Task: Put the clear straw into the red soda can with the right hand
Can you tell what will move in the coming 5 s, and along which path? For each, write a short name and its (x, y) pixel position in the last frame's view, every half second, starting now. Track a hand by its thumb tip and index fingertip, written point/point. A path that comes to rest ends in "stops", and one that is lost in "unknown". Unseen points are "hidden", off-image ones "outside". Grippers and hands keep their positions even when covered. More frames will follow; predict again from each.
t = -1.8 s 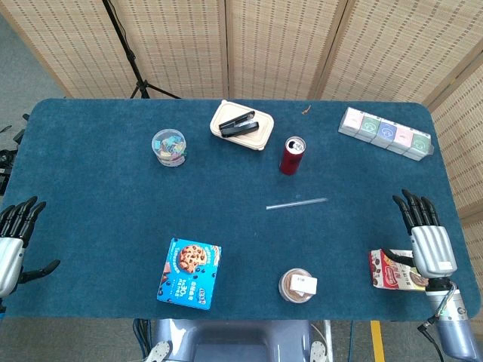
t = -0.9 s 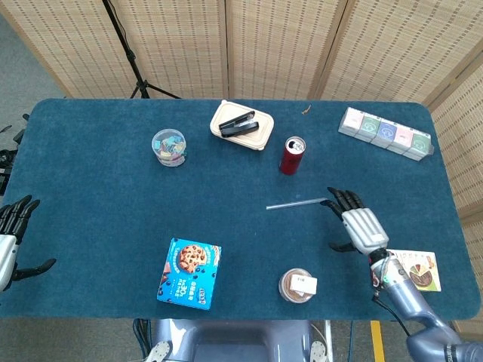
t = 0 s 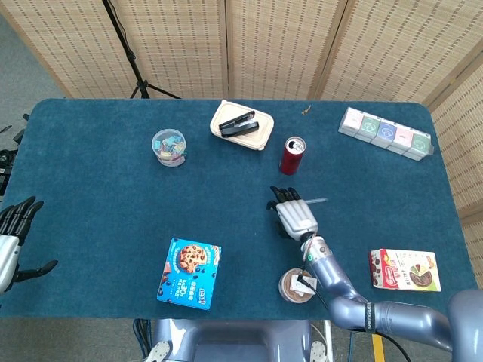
clear straw: (297, 204) (297, 204) (297, 204) (297, 204) (297, 203) (296, 201) (293, 198) (285, 188) (278, 143) (279, 121) (283, 120)
left robot hand: (57, 262)/(43, 202) (56, 262)/(41, 201) (56, 262)/(41, 201) (56, 261)/(41, 201) (56, 261)/(41, 201) (55, 260)/(41, 200) (55, 258)/(39, 198) (57, 254)/(40, 195) (58, 252)/(41, 194) stops
right robot hand: (278, 222)/(268, 208) (272, 213)/(265, 201) (270, 210)/(264, 199) (269, 209)/(265, 199) (270, 208)/(267, 202) (270, 207)/(268, 202) (269, 206)/(267, 201) (264, 195)/(261, 189) (269, 138)/(266, 132) (279, 109)/(276, 103) (283, 108)/(282, 102)

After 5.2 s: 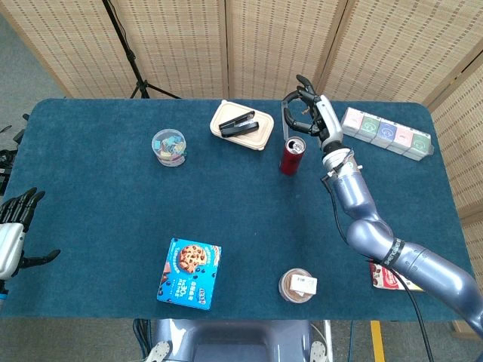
clear straw: (285, 121) (290, 123) (293, 125) (291, 126) (288, 125) (286, 127) (287, 132) (288, 136) (289, 142) (290, 146) (290, 149)
right robot hand: (285, 109)/(284, 103) (291, 111)/(289, 105) (294, 112)/(292, 106) (291, 113)/(289, 107) (287, 112)/(286, 106) (286, 115)/(284, 109) (287, 119)/(285, 113) (288, 124)/(286, 119) (290, 131)/(289, 125) (292, 135)/(290, 129) (288, 138)/(289, 122)

